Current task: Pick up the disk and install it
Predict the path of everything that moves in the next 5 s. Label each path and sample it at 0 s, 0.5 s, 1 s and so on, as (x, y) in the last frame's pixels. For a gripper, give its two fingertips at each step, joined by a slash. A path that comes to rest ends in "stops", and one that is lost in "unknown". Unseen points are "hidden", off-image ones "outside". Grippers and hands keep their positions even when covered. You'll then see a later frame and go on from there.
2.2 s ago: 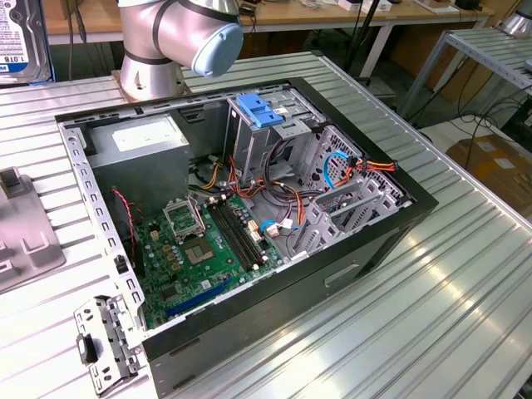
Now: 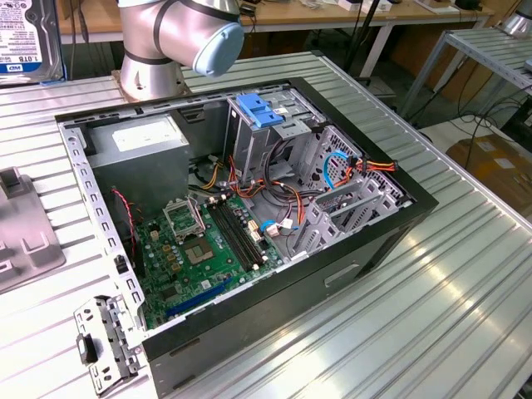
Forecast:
hard disk in blue caddy: (3, 12) (7, 12) (10, 12) (14, 12) (17, 12) (19, 12) (21, 13) (23, 13) (25, 13) (28, 14) (30, 14)
gripper: outside outside outside outside outside/(2, 16) outside/(4, 16) outside/(7, 16) (2, 2)/(10, 16) (4, 2)/(12, 16) (6, 2)/(14, 16) (9, 2)/(17, 16)

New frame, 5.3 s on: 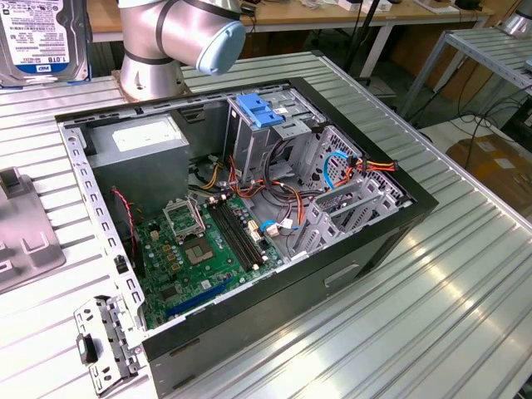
hard disk in blue caddy: (32, 14) (34, 14) (37, 14) (40, 15) (43, 15) (46, 15) (50, 16) (55, 16) (61, 16) (67, 17) (73, 17)
gripper: (11, 2)/(19, 16) (13, 2)/(21, 16) (16, 2)/(24, 16) (19, 3)/(27, 16) (22, 3)/(30, 17) (25, 3)/(34, 17) (29, 3)/(37, 17) (33, 3)/(42, 17) (36, 3)/(45, 17) (45, 3)/(54, 17) (57, 4)/(66, 18)

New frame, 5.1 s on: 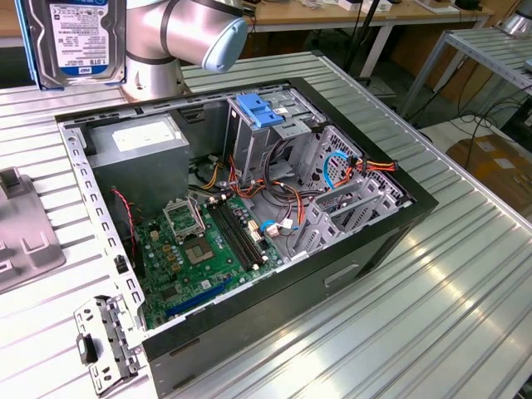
hard disk in blue caddy: (74, 17) (78, 19) (81, 21) (84, 22) (86, 23) (88, 24) (91, 25) (93, 26) (96, 28) (99, 29) (102, 31)
gripper: (58, 4)/(67, 18) (60, 5)/(69, 18) (64, 6)/(73, 20) (66, 8)/(76, 21) (70, 9)/(79, 23) (72, 10)/(82, 24) (74, 11)/(84, 25) (77, 12)/(86, 26) (79, 13)/(89, 27) (82, 14)/(92, 28) (86, 16)/(96, 30)

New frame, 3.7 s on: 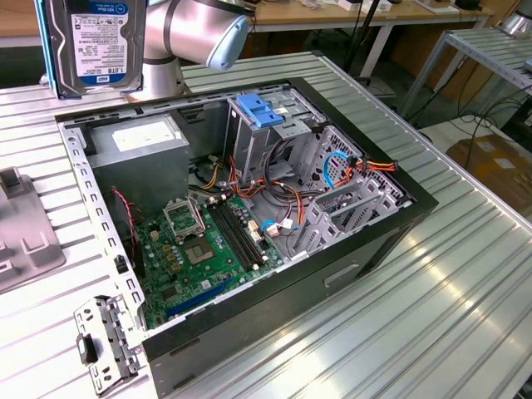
hard disk in blue caddy: (94, 27) (97, 28) (101, 30) (104, 31) (107, 33) (110, 34) (114, 36) (118, 38) (121, 39) (124, 41) (126, 43)
gripper: (78, 12)/(87, 26) (81, 14)/(90, 27) (84, 15)/(94, 29) (87, 16)/(97, 30) (89, 18)/(100, 31) (93, 19)/(103, 33) (97, 21)/(107, 35) (100, 22)/(111, 36) (103, 23)/(114, 37) (107, 24)/(117, 39) (109, 26)/(120, 40)

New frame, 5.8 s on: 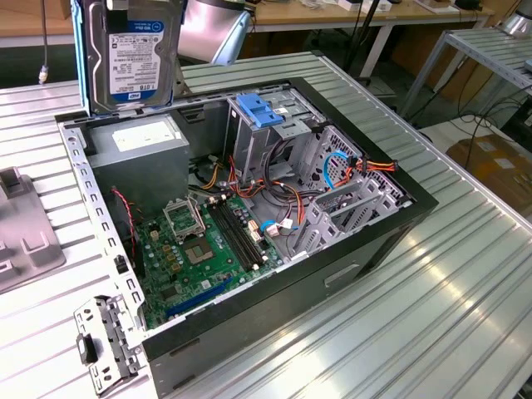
hard disk in blue caddy: (130, 45) (133, 47) (136, 49) (139, 51) (142, 52) (146, 55) (150, 58) (155, 60) (159, 63) (164, 65) (168, 68)
gripper: (113, 28)/(124, 43) (116, 30)/(127, 45) (119, 32)/(130, 46) (121, 33)/(133, 48) (124, 35)/(136, 50) (128, 37)/(140, 52) (132, 40)/(144, 55) (136, 43)/(148, 58) (141, 45)/(153, 60) (146, 47)/(158, 63) (150, 49)/(163, 65)

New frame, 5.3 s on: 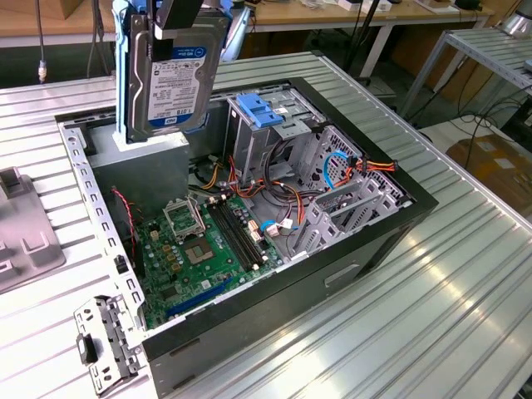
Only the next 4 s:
hard disk in blue caddy: (170, 69) (175, 71) (179, 73) (184, 76) (189, 78) (194, 81) (199, 83) (204, 86) (206, 87)
gripper: (153, 51)/(166, 67) (157, 53)/(170, 68) (162, 55)/(174, 71) (166, 57)/(179, 73) (172, 60)/(185, 76) (179, 63)/(192, 79) (184, 65)/(198, 81) (189, 67)/(203, 83) (193, 69)/(207, 85)

